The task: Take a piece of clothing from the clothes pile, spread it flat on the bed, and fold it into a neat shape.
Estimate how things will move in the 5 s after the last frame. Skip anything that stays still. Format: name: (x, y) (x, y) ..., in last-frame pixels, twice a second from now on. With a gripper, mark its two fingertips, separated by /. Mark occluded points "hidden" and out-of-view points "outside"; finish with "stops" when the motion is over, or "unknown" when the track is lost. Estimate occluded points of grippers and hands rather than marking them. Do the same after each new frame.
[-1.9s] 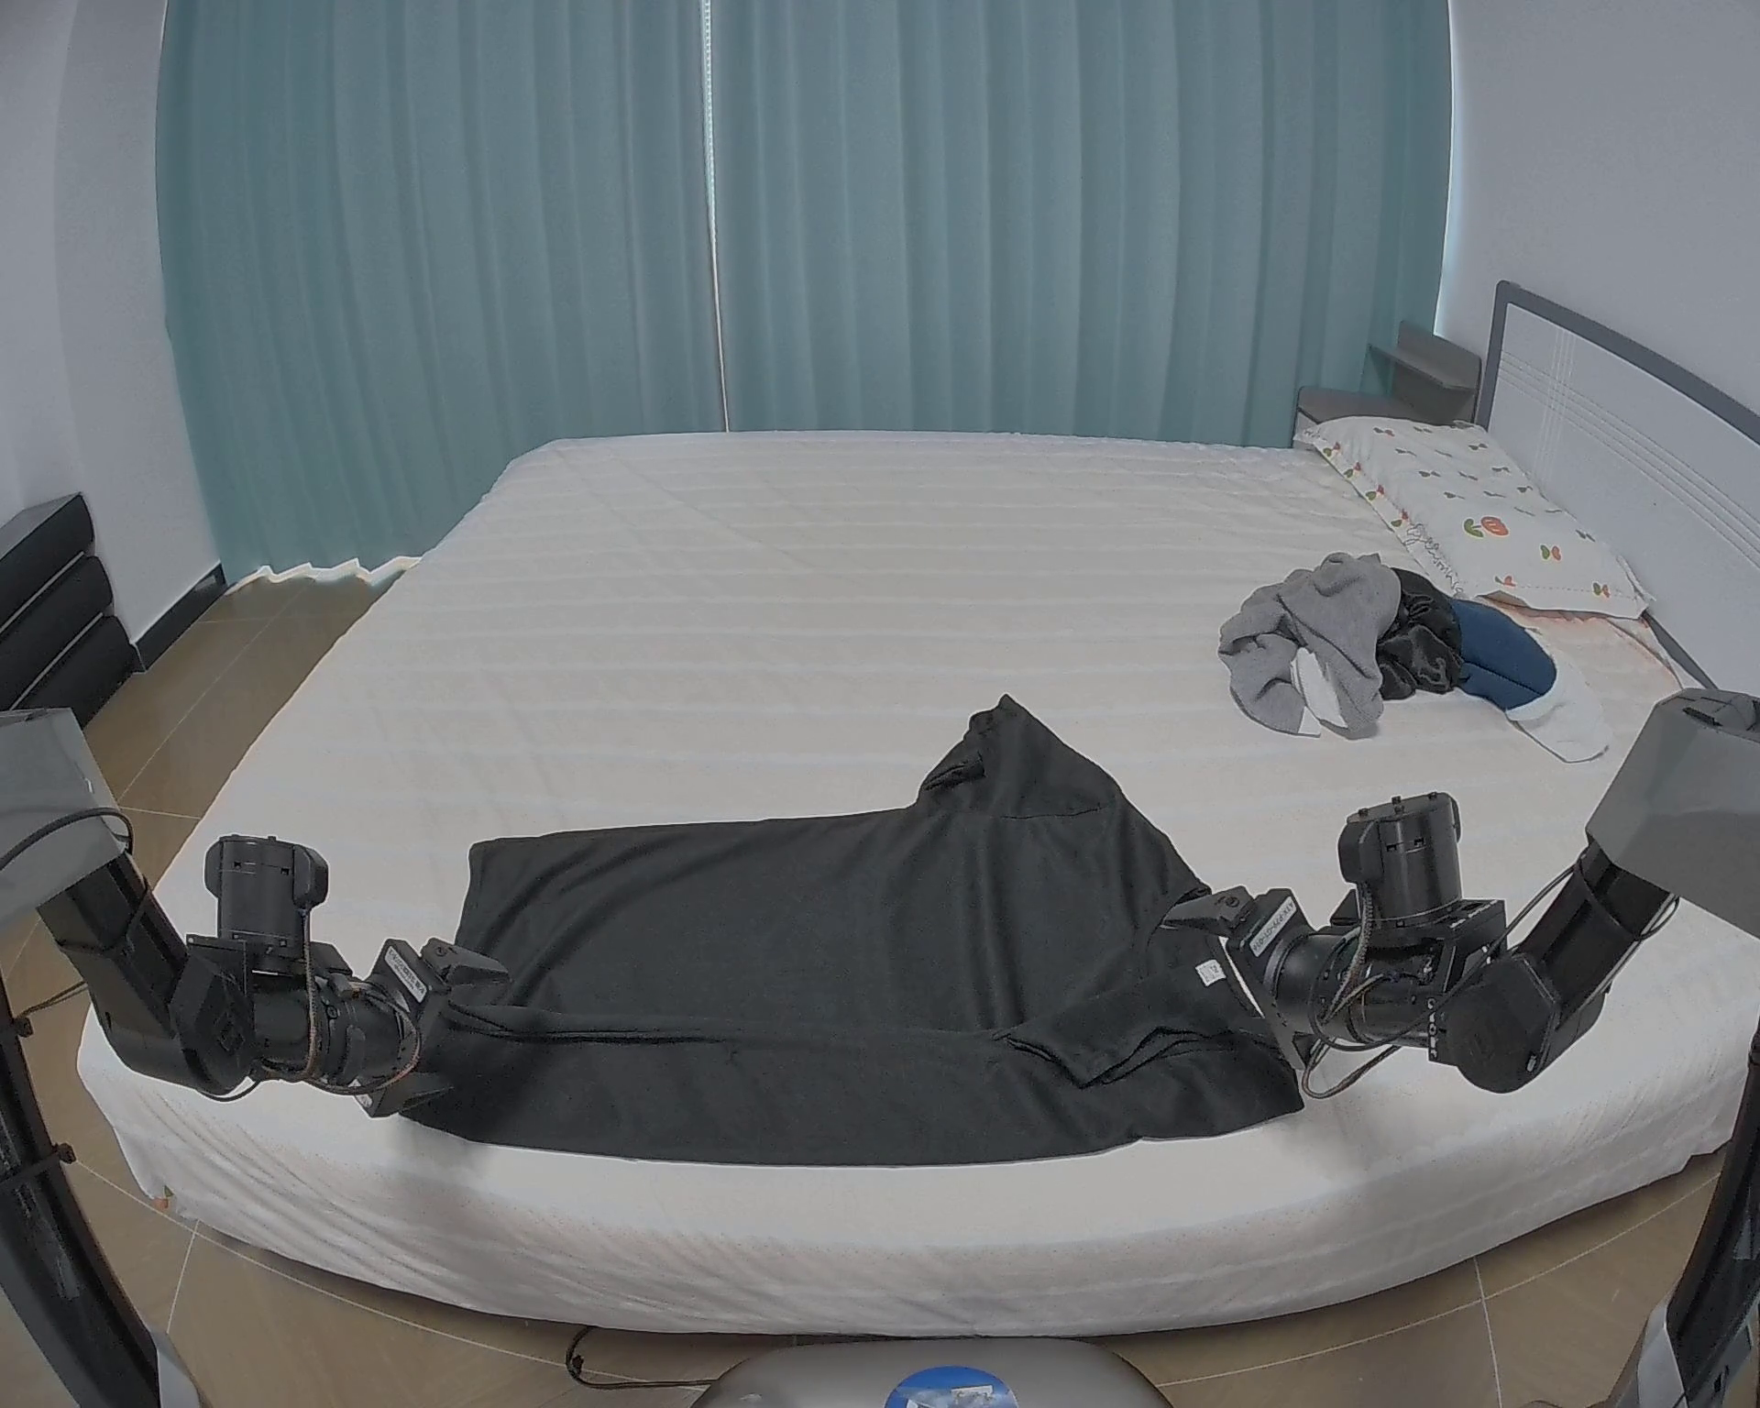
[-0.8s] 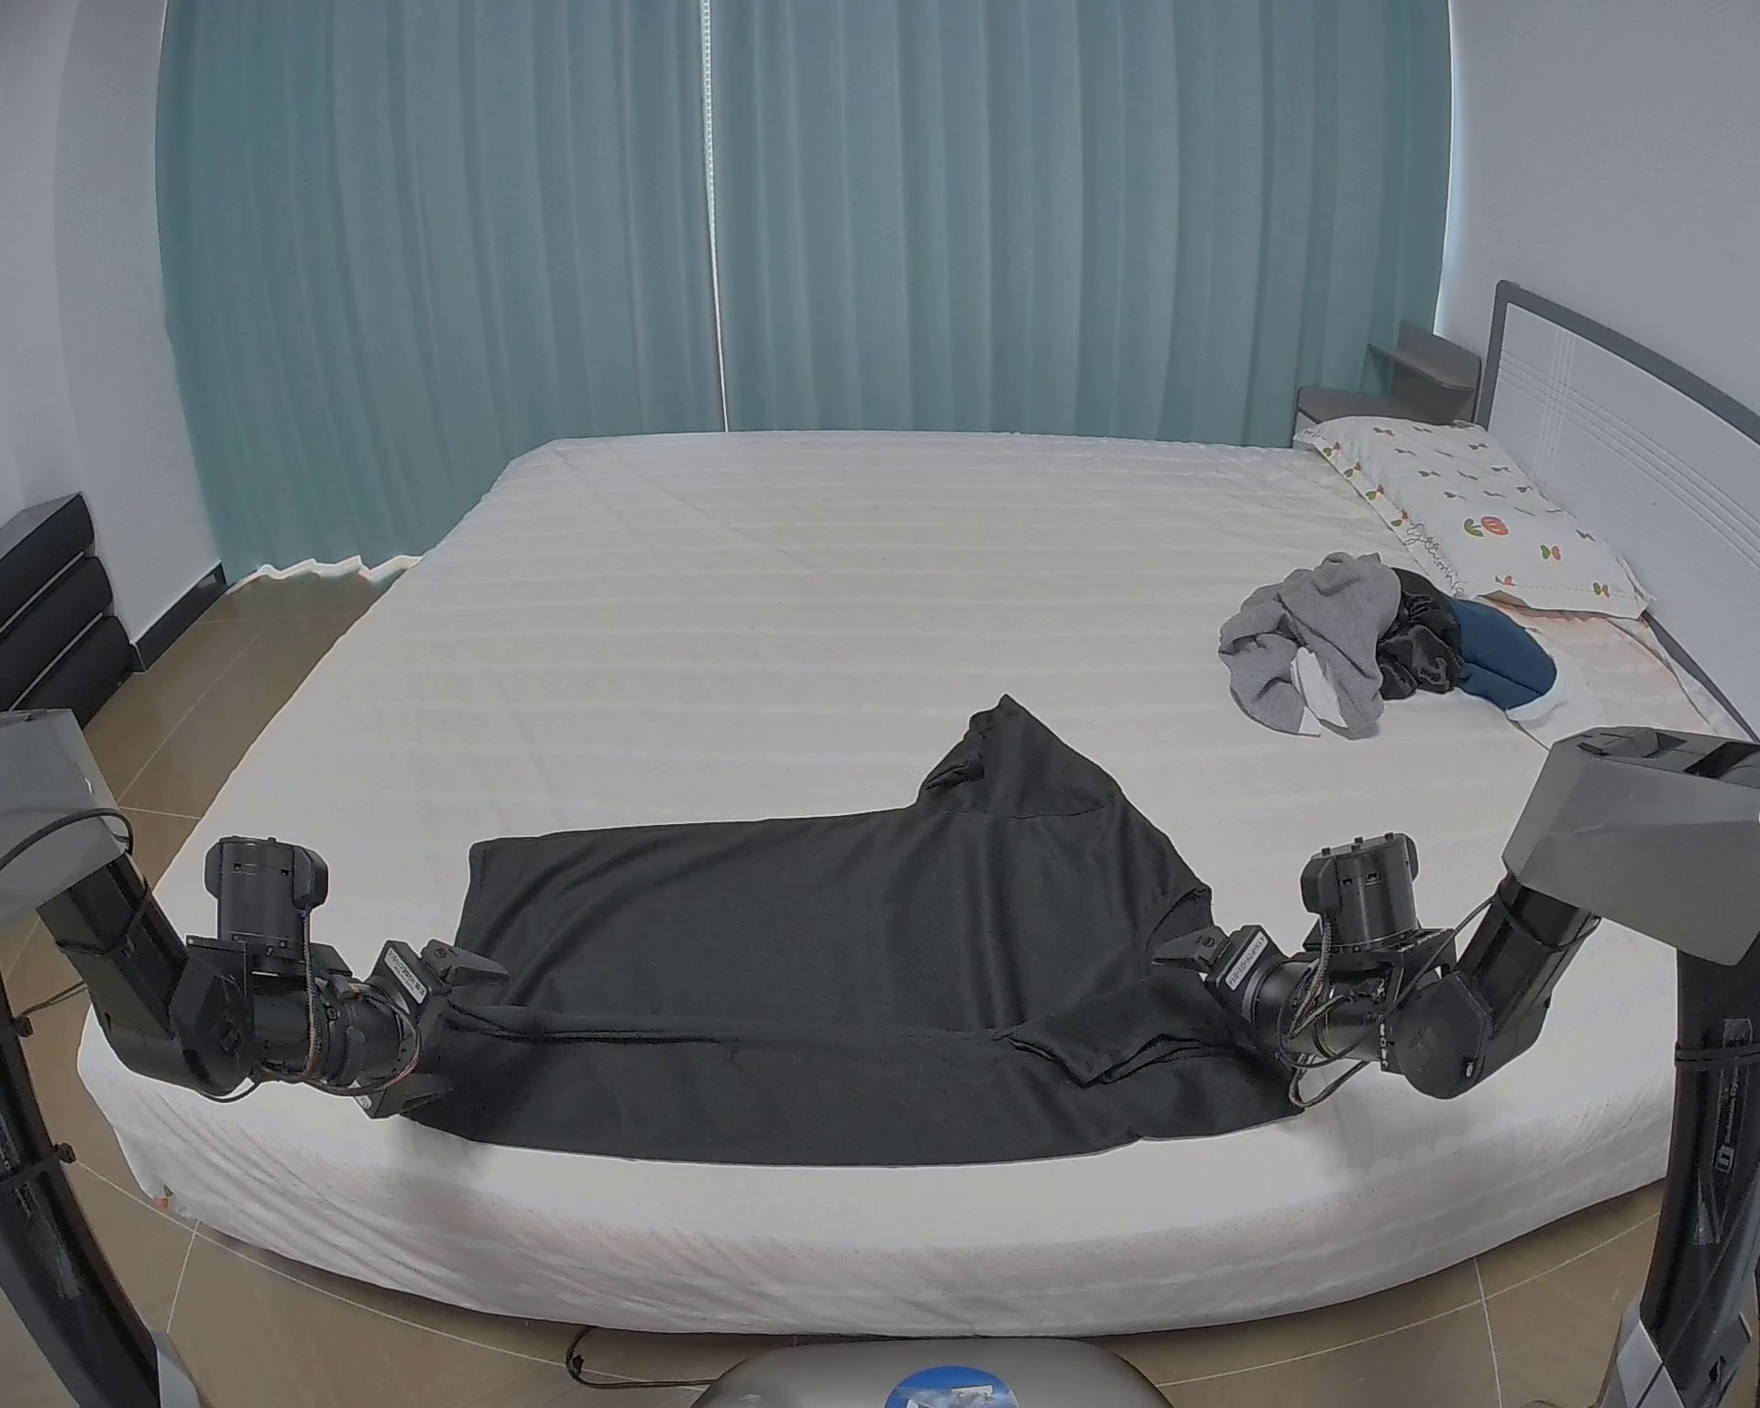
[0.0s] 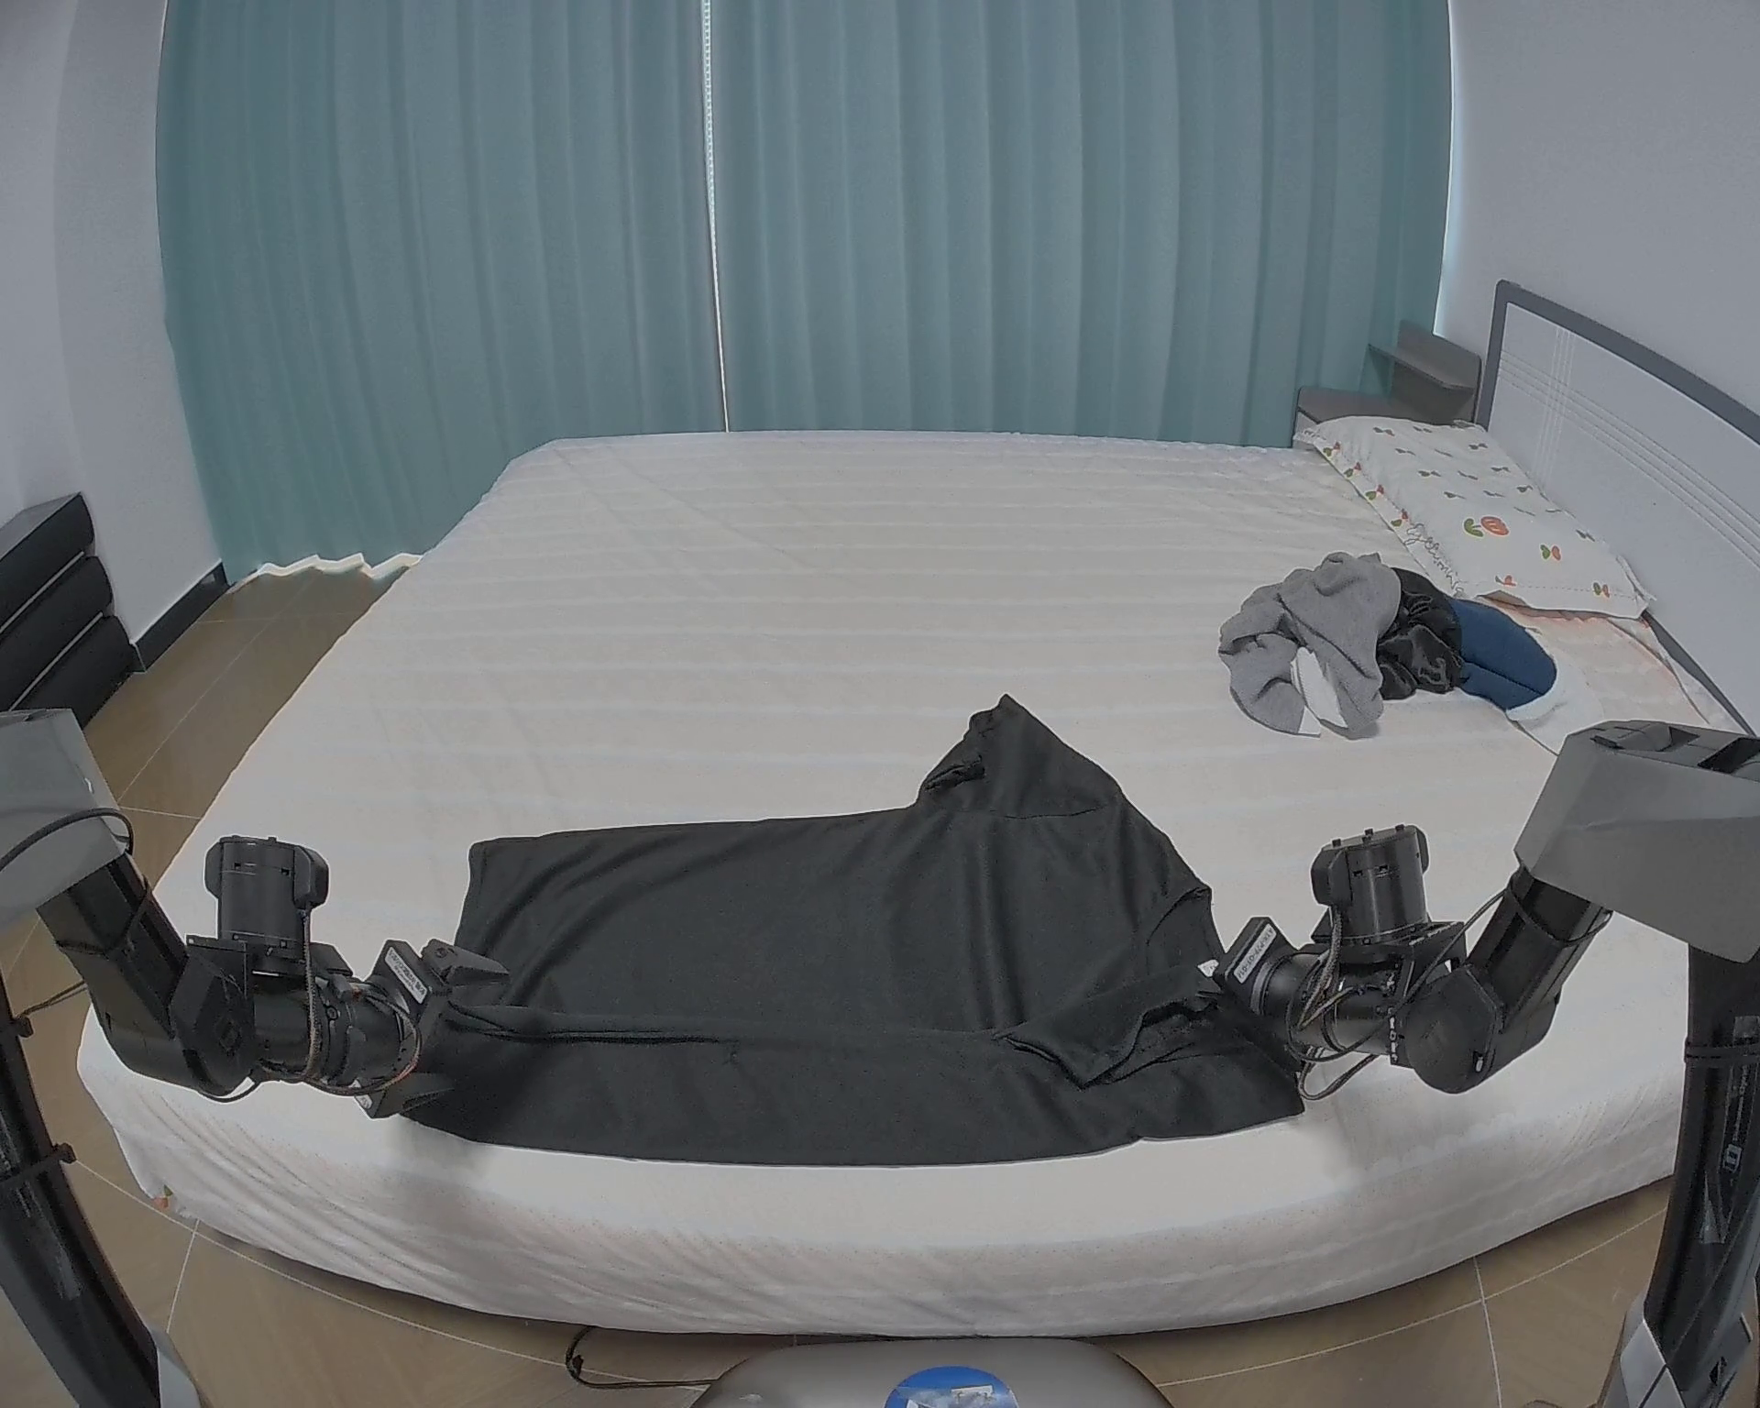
black T-shirt: (877, 976) (878, 976) (880, 976) (880, 976) (880, 978) (880, 979) (887, 980) (898, 982) (909, 1009) (910, 1026) (910, 1027)
robot's left gripper: (449, 1080)/(502, 979) (449, 1081)/(502, 979) (449, 1081)/(502, 980) (449, 1080)/(502, 979) (449, 1081)/(502, 979) (447, 1079)/(501, 979) (419, 1052)/(467, 949) (408, 1045)/(455, 942) (421, 1053)/(471, 950) (506, 1102)/(577, 1008) (526, 1093)/(611, 1012)
robot's right gripper: (1209, 973)/(1213, 978) (1226, 955)/(1230, 959) (1246, 958)/(1250, 964) (1233, 920)/(1237, 925) (1258, 1012)/(1267, 1020) (1206, 1000)/(1297, 1075) (1172, 956)/(1253, 1039) (1206, 936)/(1275, 1028) stops

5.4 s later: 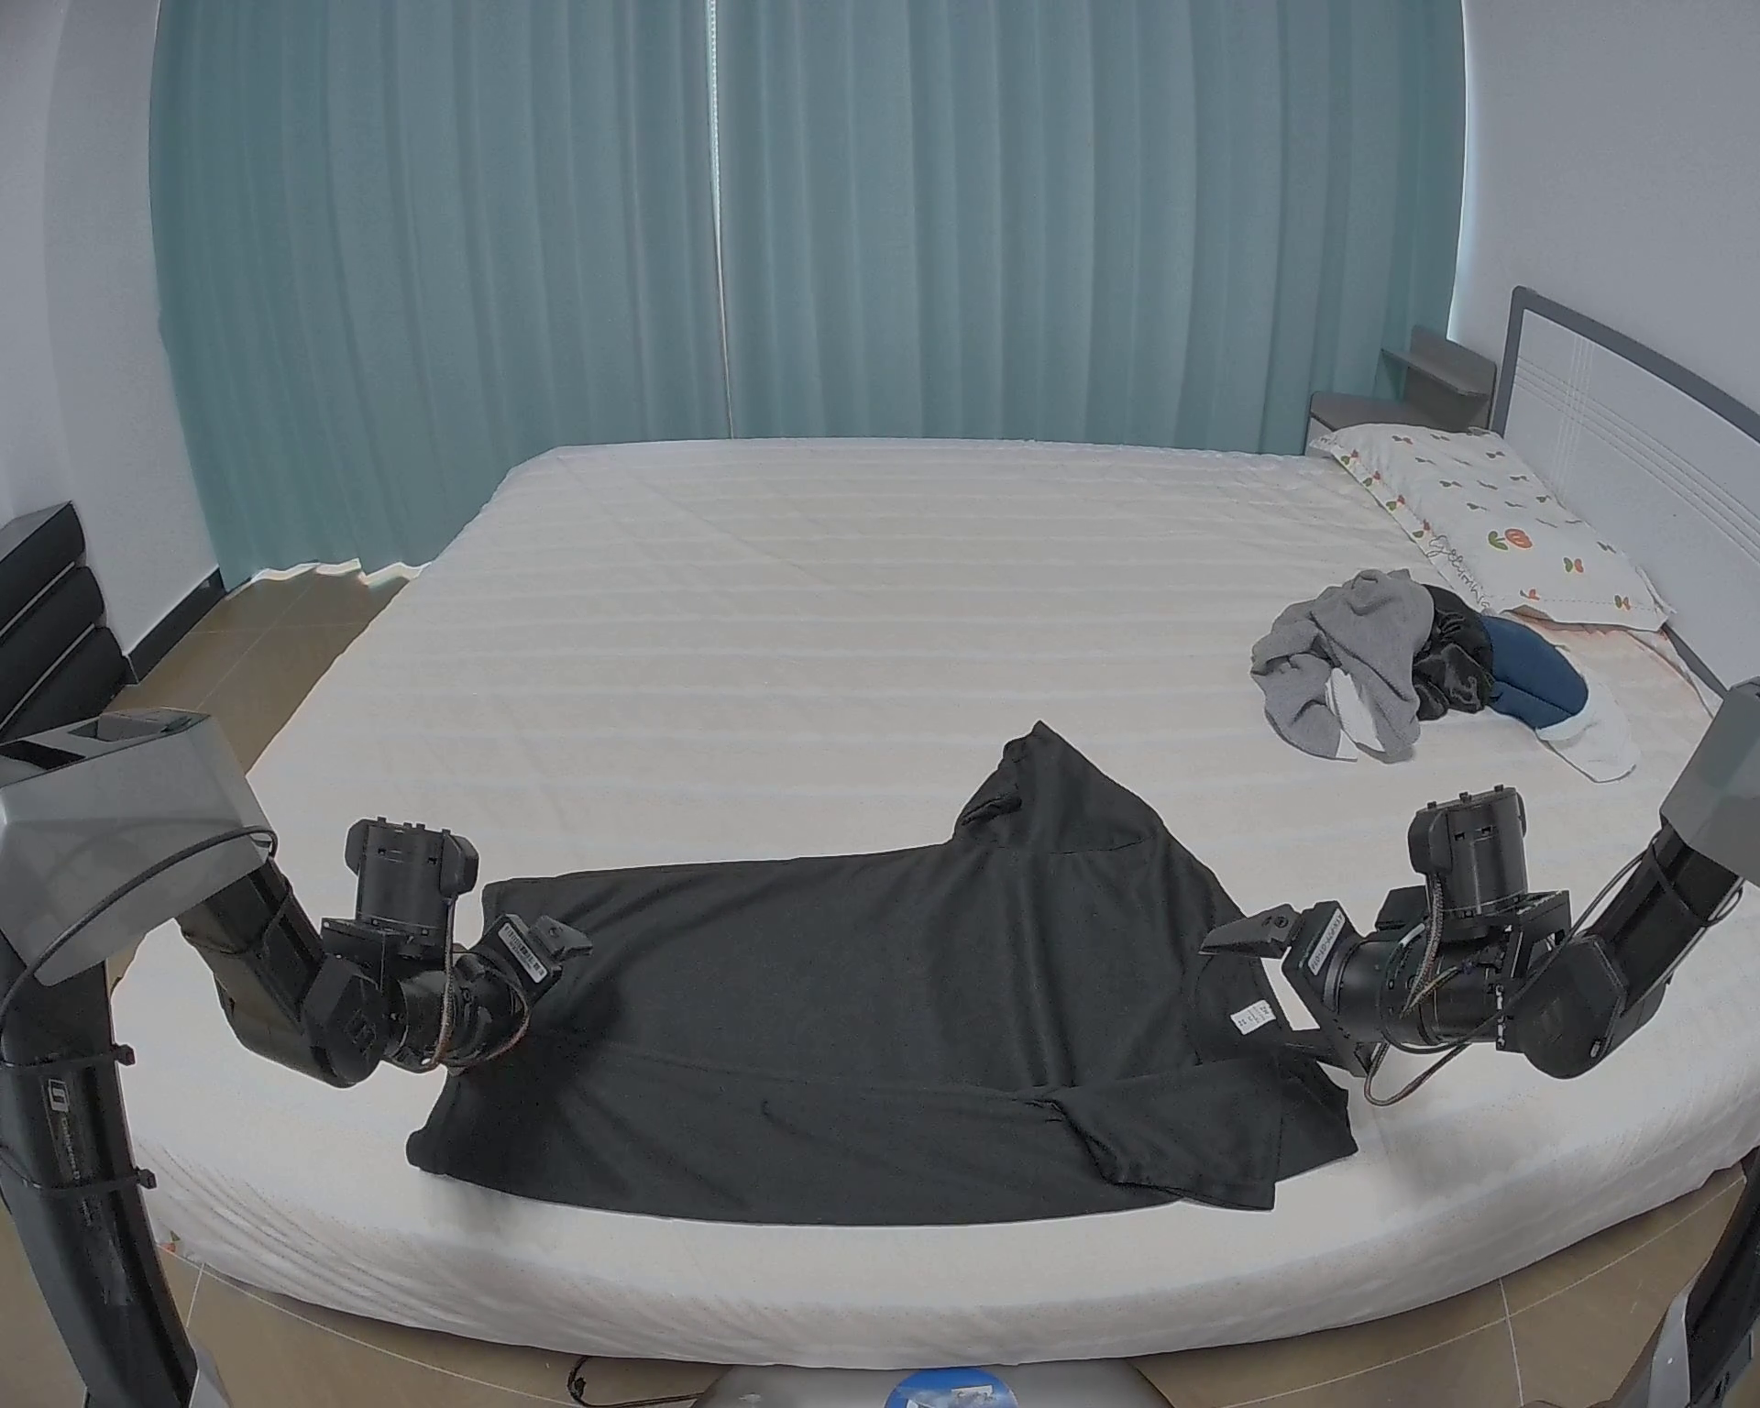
robot's left gripper: (499, 1024)/(577, 942) (454, 1015)/(531, 936) (460, 1035)/(543, 980) (490, 1041)/(496, 1037) (476, 1030)/(483, 1026) (433, 1046)/(518, 989) (434, 1055)/(509, 987) (425, 1058)/(493, 985) stops
robot's right gripper: (1213, 934)/(1280, 1026) (1222, 929)/(1288, 1021) (1231, 923)/(1295, 1015) (1236, 922)/(1299, 1015) (1240, 921)/(1303, 1014) (1247, 914)/(1308, 1009) (1247, 968)/(1319, 1036) (1214, 1029)/(1290, 1049) (1209, 1052)/(1270, 1059) (1255, 1063)/(1258, 1063) (1276, 1028)/(1279, 1029)

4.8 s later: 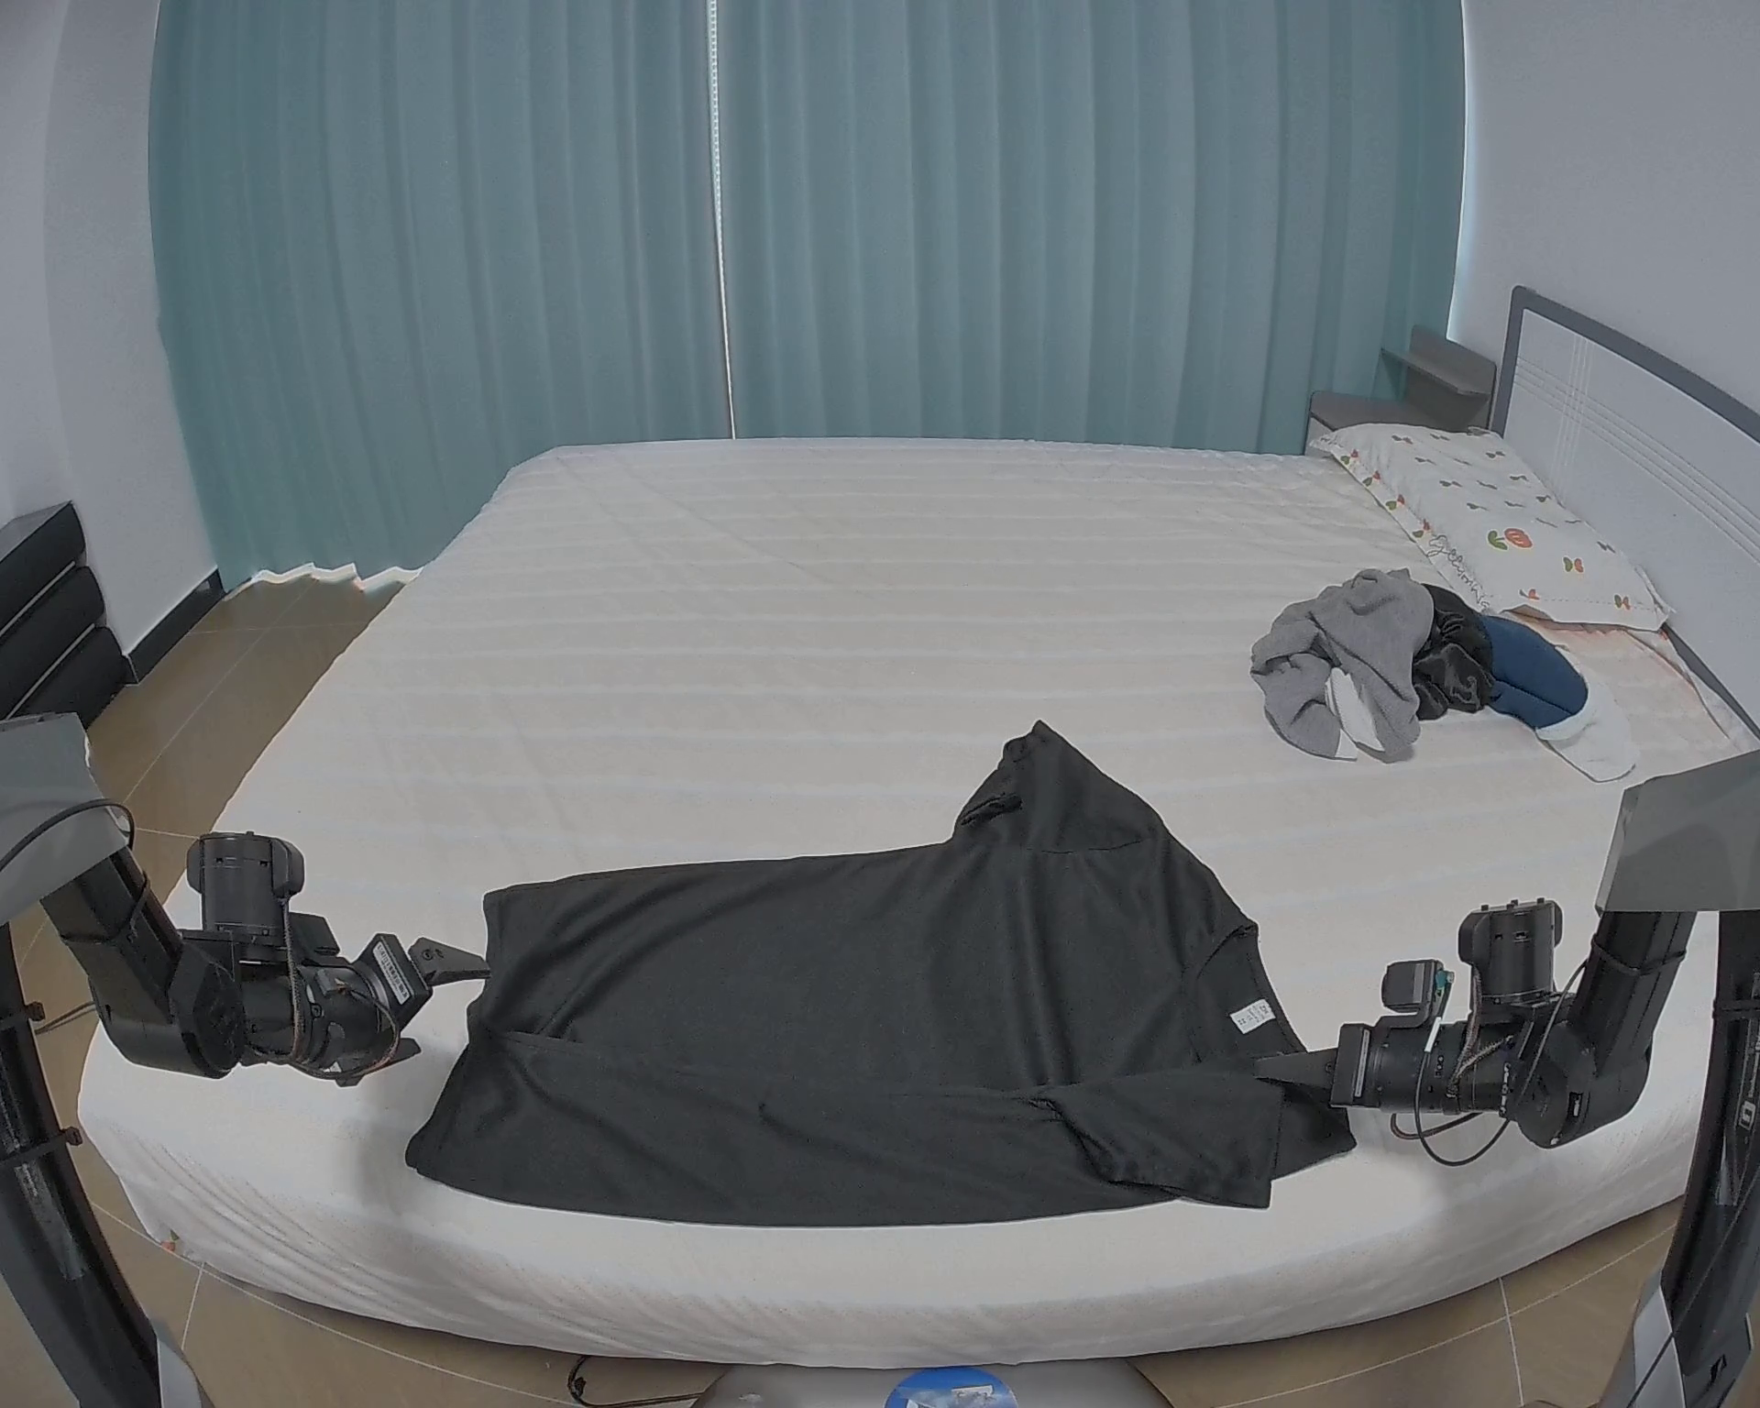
robot's left gripper: (418, 1046)/(486, 972) (447, 1051)/(521, 981) (464, 1022)/(539, 948) (479, 1028)/(555, 958) (503, 1029)/(514, 1021) (471, 1013)/(477, 1009) (428, 1006)/(434, 1001) (406, 1043)/(412, 1038) (396, 1075)/(401, 1071) (388, 1089)/(394, 1086) (390, 1104)/(397, 1102)
robot's right gripper: (1263, 1051)/(1266, 1052) (1298, 995)/(1301, 996) (1308, 983)/(1311, 984) (1314, 977)/(1317, 978) (1315, 976)/(1318, 977) (1316, 973)/(1319, 974) (1317, 959)/(1320, 959) (1345, 997)/(1347, 999) (1380, 1016)/(1382, 1016) (1377, 1055)/(1380, 1055) (1376, 1070)/(1378, 1070)

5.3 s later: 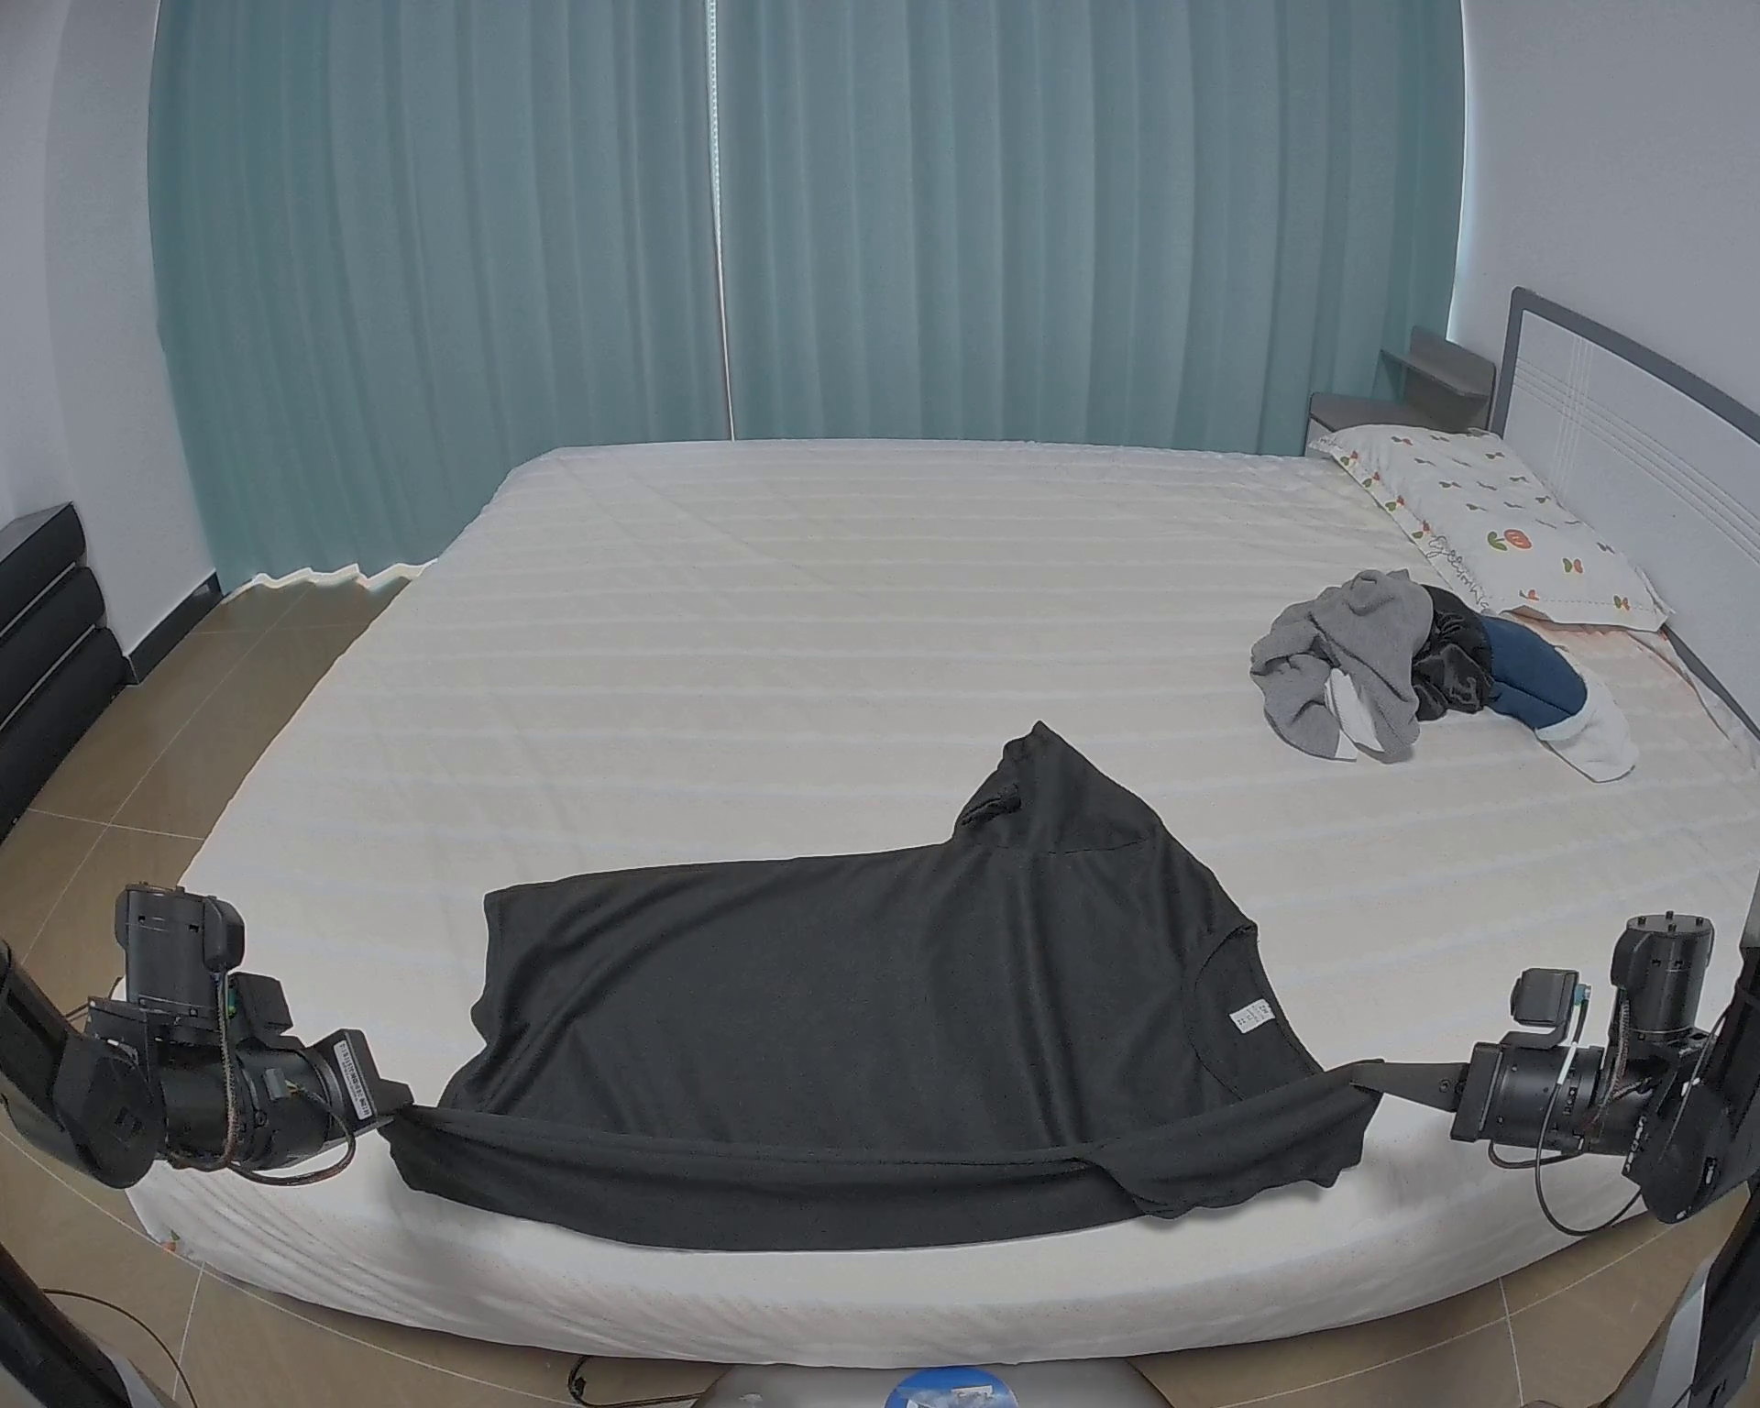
black T-shirt: (907, 1040) (905, 1040) (905, 1040) (905, 1040) (903, 1040) (902, 1040) (906, 1040) (927, 1042) (941, 1051) (945, 1048) (926, 1054)
robot's left gripper: (404, 1100)/(411, 1097) (434, 1103)/(440, 1100) (460, 1094)/(466, 1090) (425, 1121)/(511, 1066) (405, 1101)/(485, 1031) (408, 1102)/(488, 1030) (411, 1103)/(488, 1027) (411, 1092)/(485, 1012) (428, 1085)/(501, 1002) (444, 1065)/(519, 981) (452, 972)/(523, 887)
robot's right gripper: (1358, 1056)/(1361, 1056) (1317, 1040)/(1320, 1041) (1302, 1047)/(1304, 1047) (1277, 1032)/(1322, 1047) (1299, 1010)/(1336, 1045) (1307, 1000)/(1344, 1037) (1311, 996)/(1347, 1033) stops

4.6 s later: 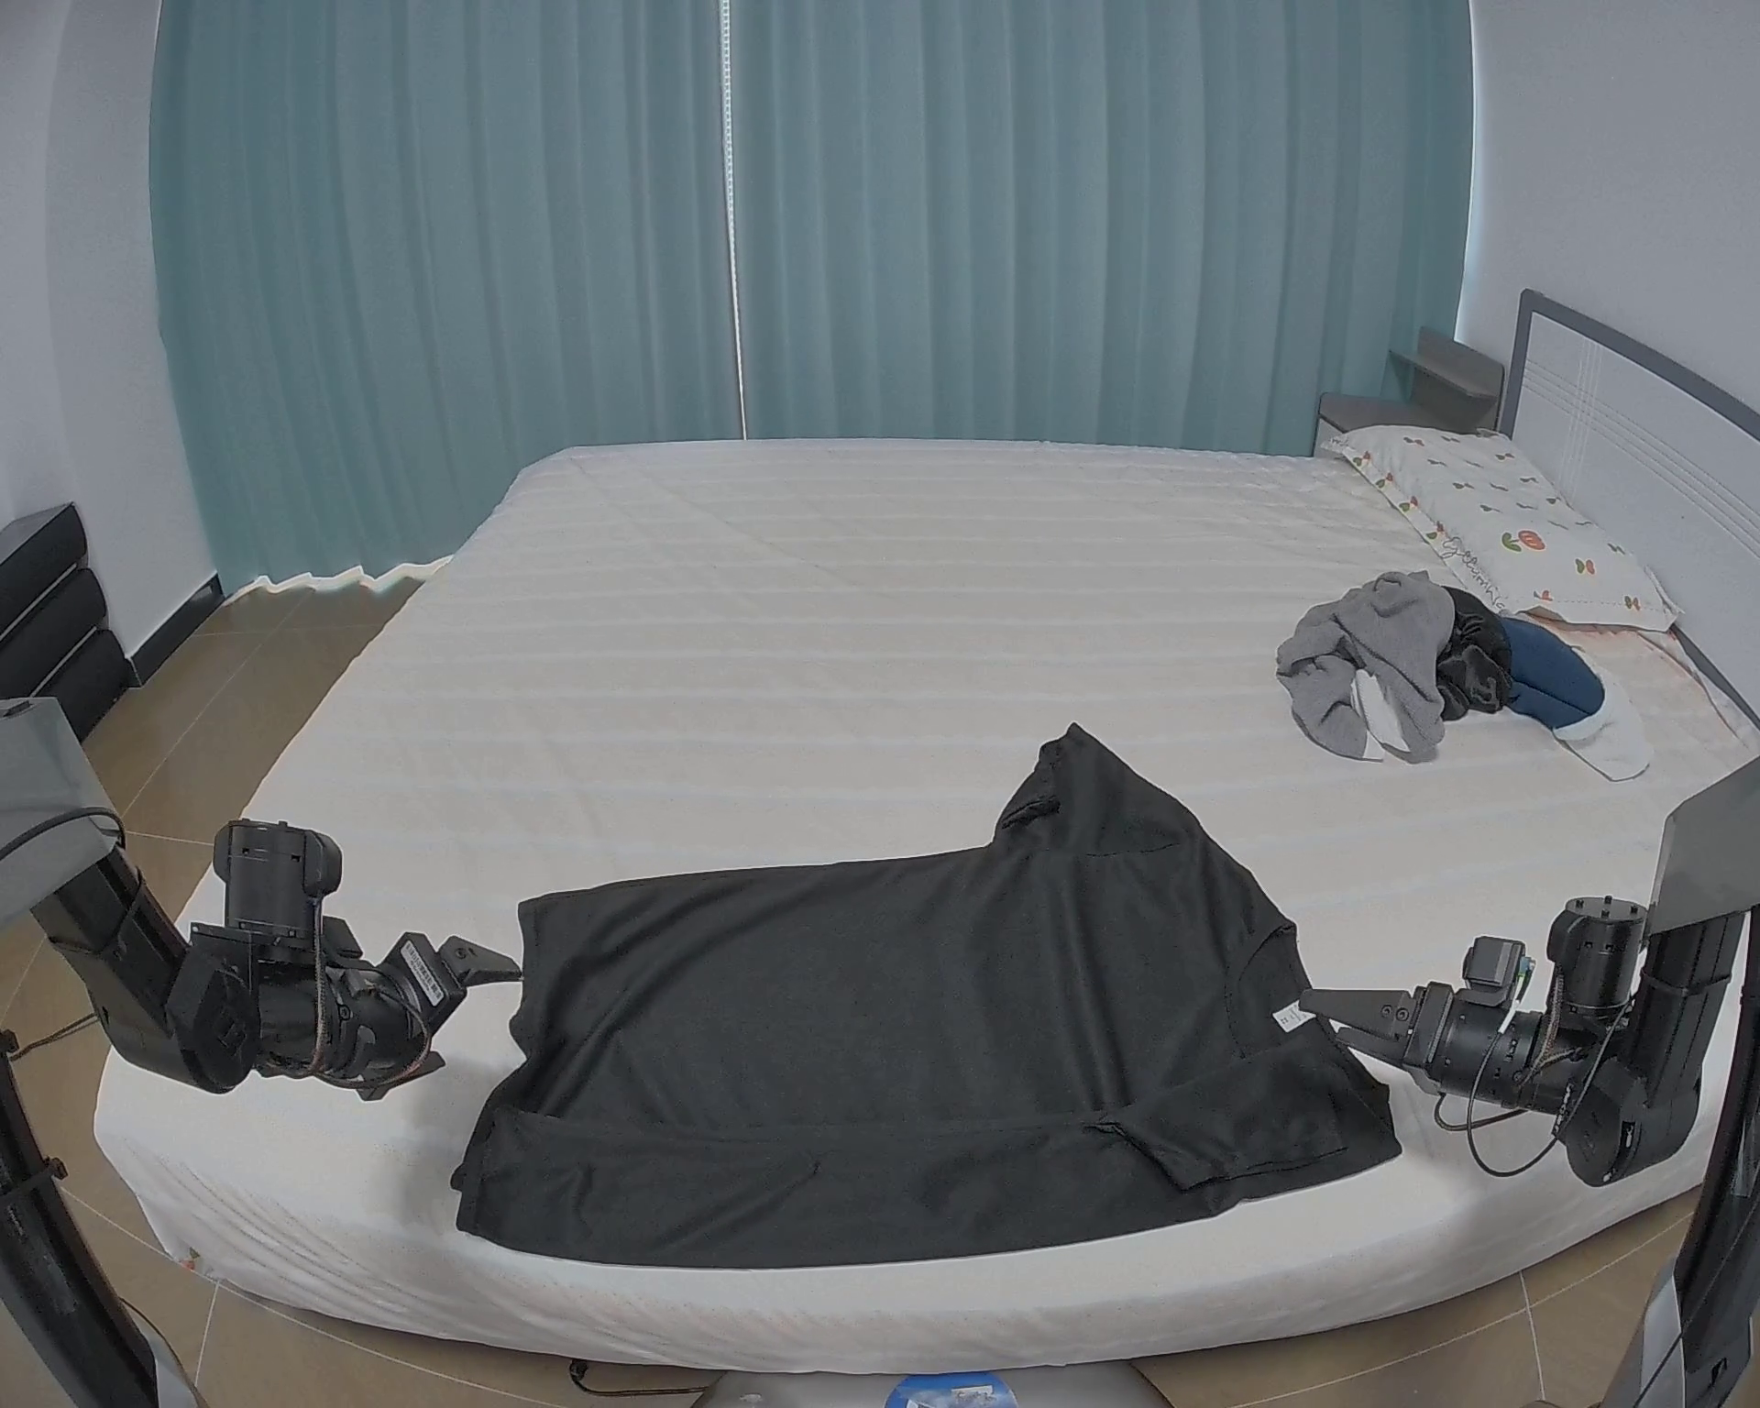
black T-shirt: (946, 1048) (921, 1056) (921, 1056) (921, 1056) (918, 1052) (909, 1044) stops
robot's left gripper: (444, 1055)/(518, 971) (456, 943)/(526, 860) (484, 897)/(556, 832) (492, 922)/(564, 860) (522, 894)/(527, 889) (492, 835)/(497, 831) (491, 832)/(496, 828) (492, 842)/(497, 838) (492, 845)/(497, 841) (491, 849)/(496, 844) (481, 833)/(486, 828)
robot's right gripper: (1313, 985)/(1348, 1021) (1312, 986)/(1348, 1022) (1308, 986)/(1345, 1021) (1299, 989)/(1336, 1024) (1300, 970)/(1337, 1004) (1284, 915)/(1329, 960) (1200, 814)/(1264, 865) (1139, 762)/(1219, 809) (1116, 763)/(1197, 805) (1137, 792)/(1163, 805) (1165, 757)/(1170, 760)

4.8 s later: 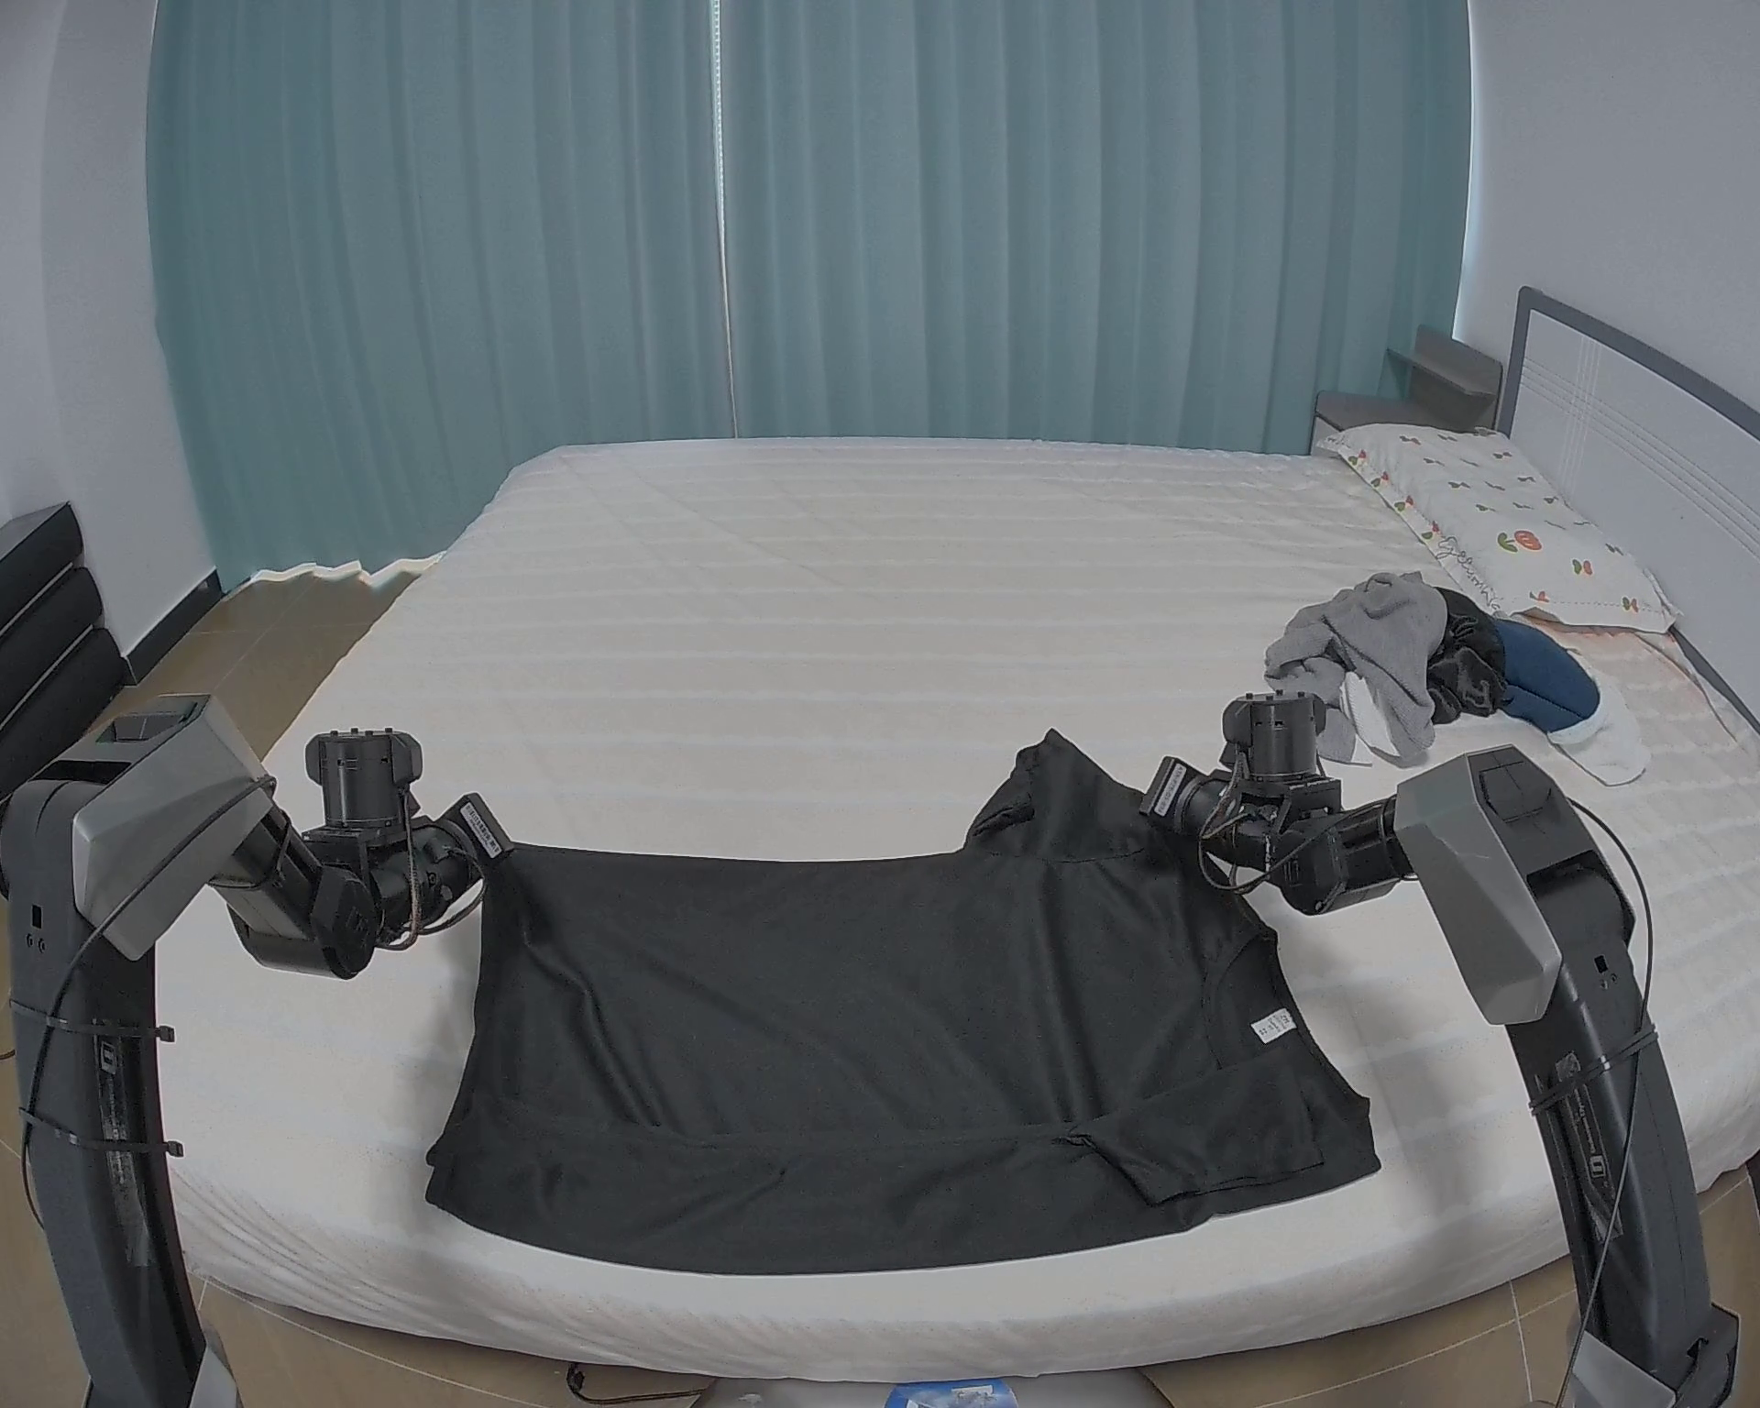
black T-shirt: (907, 1042) (902, 1037) (902, 1037) (902, 1040) (900, 1035) (891, 1012) (890, 1008) (889, 1005) (888, 1001) (891, 1015) (899, 1001)
robot's left gripper: (488, 844)/(493, 840) (472, 826)/(477, 821) (472, 828)/(477, 823) (473, 828)/(478, 824) (473, 827)/(478, 822) (466, 815)/(472, 810) (457, 804)/(462, 799) (450, 801)/(456, 796) (451, 809)/(456, 805) (452, 824)/(457, 819) (450, 825)/(456, 821)
robot's right gripper: (1155, 780)/(1159, 782) (1181, 733)/(1185, 736) (1138, 763)/(1193, 800) (1103, 779)/(1178, 823) (1156, 784)/(1160, 787) (1178, 728)/(1182, 730) (1205, 739)/(1209, 742) (1198, 765)/(1202, 767) (1212, 742)/(1216, 744) (1205, 762)/(1209, 765) (1233, 726)/(1237, 728)

